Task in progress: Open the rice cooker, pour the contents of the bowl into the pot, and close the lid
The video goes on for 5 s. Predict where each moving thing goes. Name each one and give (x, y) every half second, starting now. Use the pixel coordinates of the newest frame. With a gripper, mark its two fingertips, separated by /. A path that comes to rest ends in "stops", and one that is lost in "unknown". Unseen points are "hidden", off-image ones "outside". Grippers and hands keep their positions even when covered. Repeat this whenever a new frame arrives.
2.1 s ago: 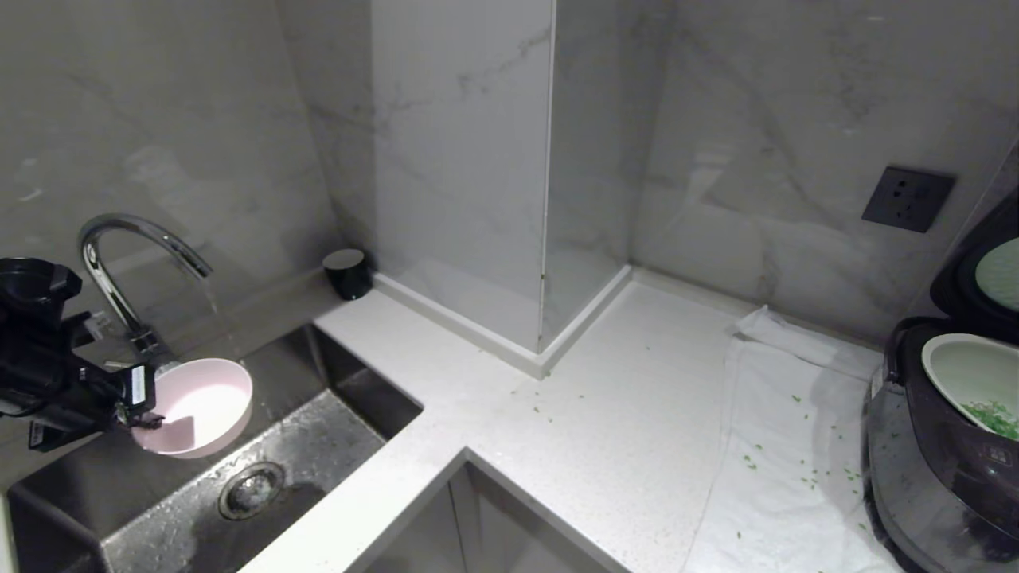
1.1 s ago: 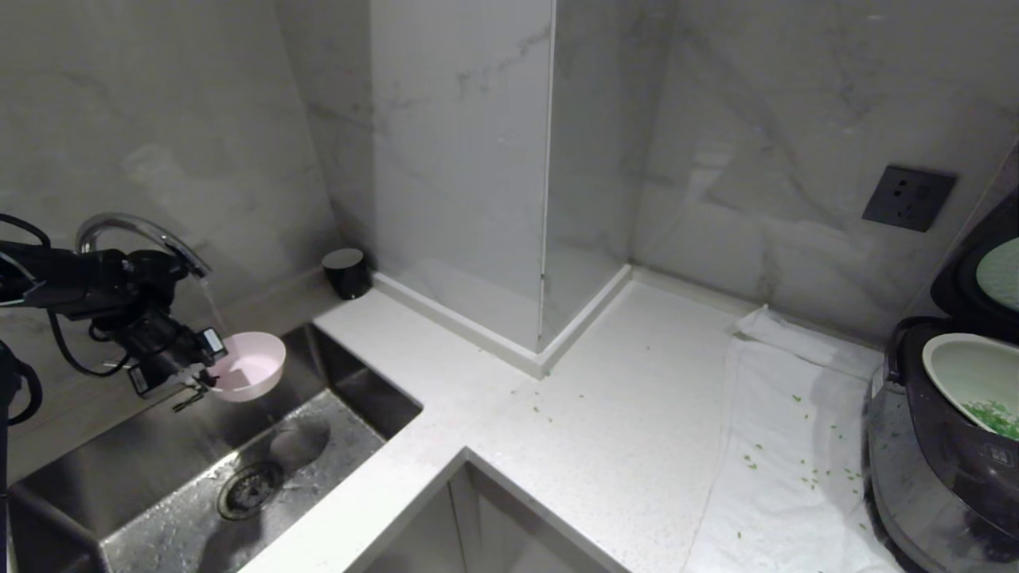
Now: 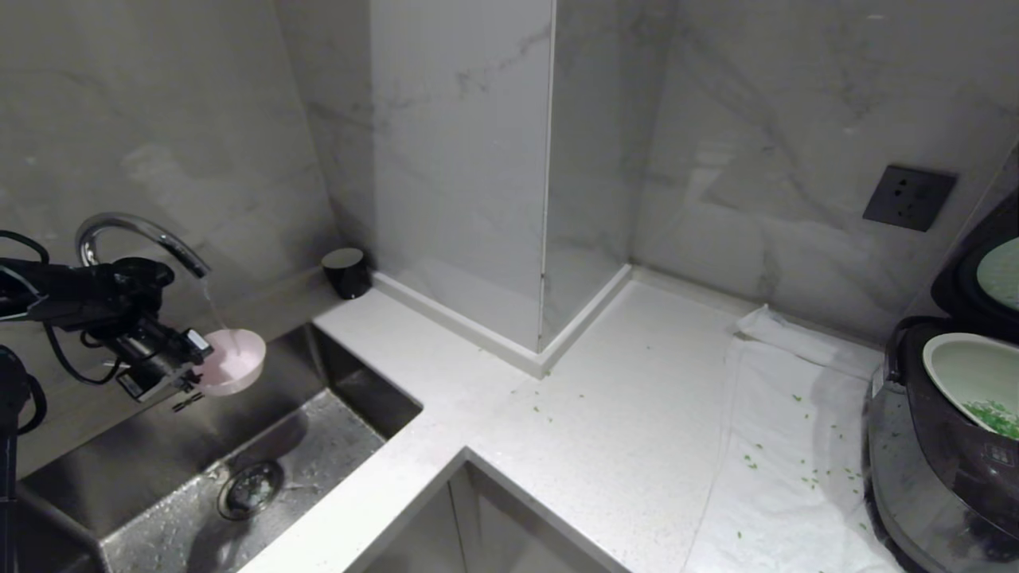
pink bowl: (226, 361) (229, 363) (230, 363) (231, 363) (231, 364) (232, 364) (232, 364) (232, 364) (232, 366) (248, 365) (268, 364)
robot's left gripper: (198, 386)/(200, 385) (202, 386)/(204, 384) (202, 387)/(204, 386) (202, 387)/(204, 386) (202, 387)/(204, 386) (205, 387)/(207, 386) (205, 388)/(207, 386) (205, 388)/(207, 386) (206, 390)/(208, 388) (205, 390)/(207, 388) (227, 395)/(229, 393)

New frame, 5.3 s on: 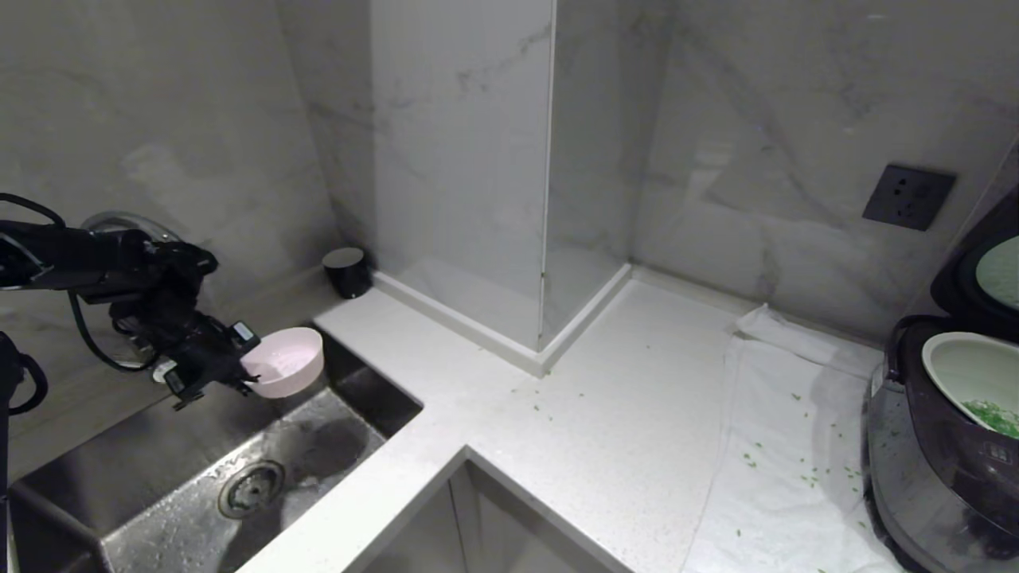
pink bowl: (282, 363) (371, 360) (443, 372) (464, 388) (479, 403) stops
robot's left gripper: (257, 388)/(259, 387) (343, 383)/(345, 381) (419, 392)/(421, 391) (452, 417)/(454, 416) (441, 428)/(467, 416) (424, 402)/(473, 376) (332, 411)/(398, 378) (197, 401)/(268, 350) (98, 416)/(168, 359) (90, 405)/(153, 350) (122, 375)/(157, 347)

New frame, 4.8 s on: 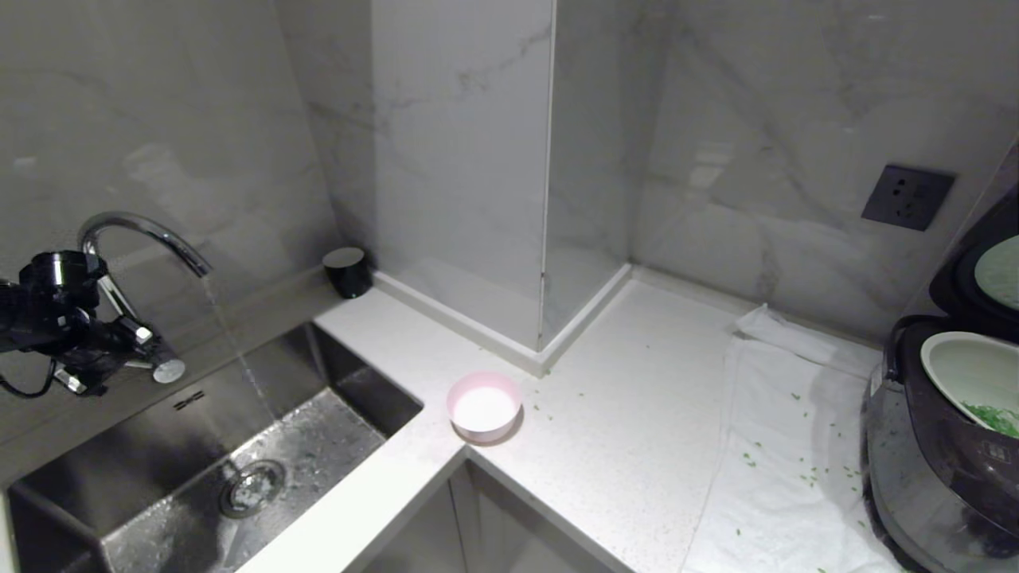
robot's left gripper: (109, 389)/(160, 346) (128, 364)/(130, 363) (122, 364)/(124, 362) (119, 364)/(121, 362) (98, 378)/(136, 347) (119, 398)/(174, 352) (168, 397)/(234, 357) (195, 404)/(267, 373) (248, 400)/(268, 394) (278, 380)/(281, 380) (277, 393)/(280, 393)

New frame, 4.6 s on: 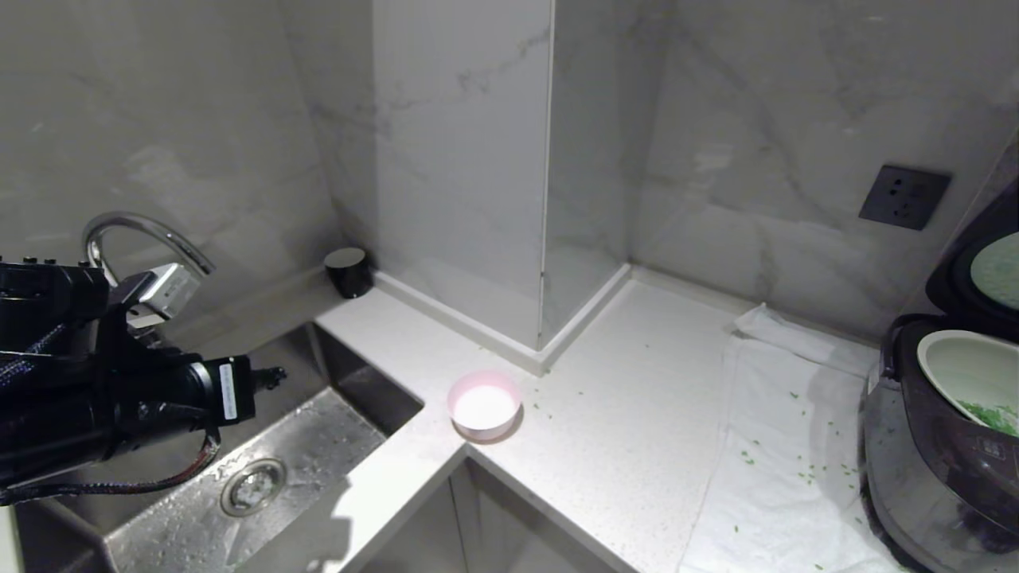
pink bowl: (482, 407) (482, 407) (482, 407) (482, 407) (483, 406) (472, 400) (411, 396) (343, 395) (195, 449) (143, 494) (105, 541)
robot's left gripper: (277, 379)/(279, 379) (263, 395)/(266, 395) (72, 439)/(76, 438) outside outside outside stops

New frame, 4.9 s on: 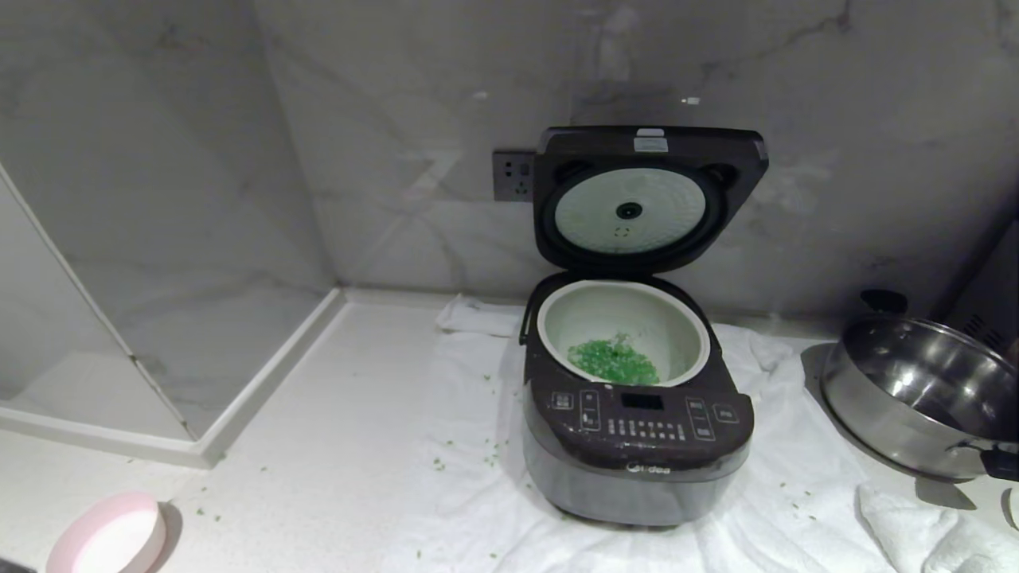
pink bowl: (105, 541) (105, 541) (105, 541) (105, 541) (105, 541) (105, 541) (105, 541) (118, 542) (140, 545) (162, 547) (203, 525)
robot's left gripper: outside outside (28, 552)/(33, 551) (61, 554)/(66, 553) outside outside/(95, 551) outside/(112, 553) outside outside outside (150, 563)/(153, 561)

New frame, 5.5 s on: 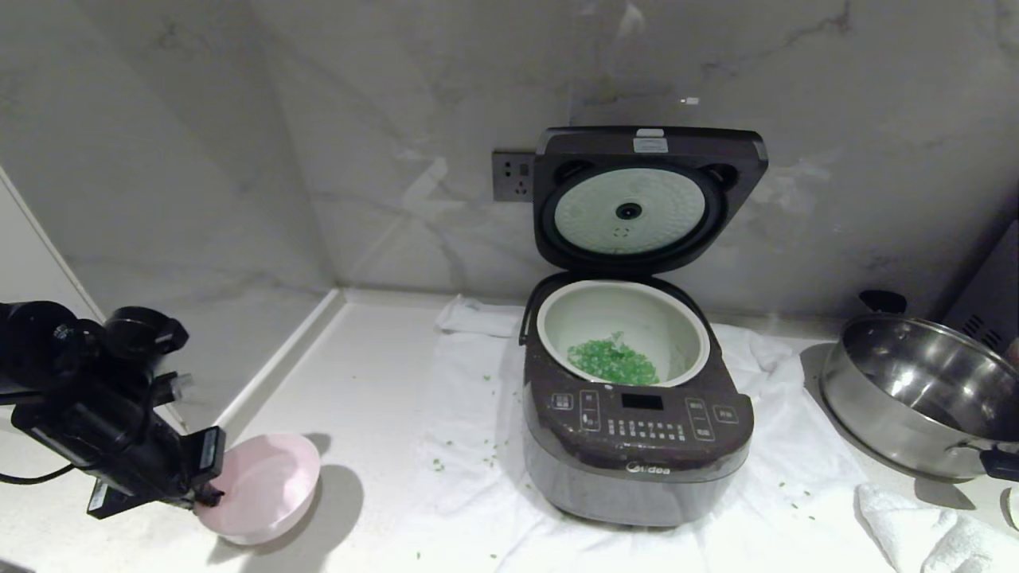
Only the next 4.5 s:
pink bowl: (256, 489) (304, 447) (358, 407) (410, 371) (455, 351) (493, 342) (512, 335) (531, 331) (552, 327) (588, 318)
robot's left gripper: (211, 508)/(214, 507) (258, 466)/(261, 465) (329, 427)/(332, 426) (369, 387)/(372, 386) (418, 375)/(421, 374) (452, 360)/(455, 359) (472, 348)/(475, 346) (489, 358)/(492, 357) (507, 343)/(509, 342) (550, 332)/(553, 331)

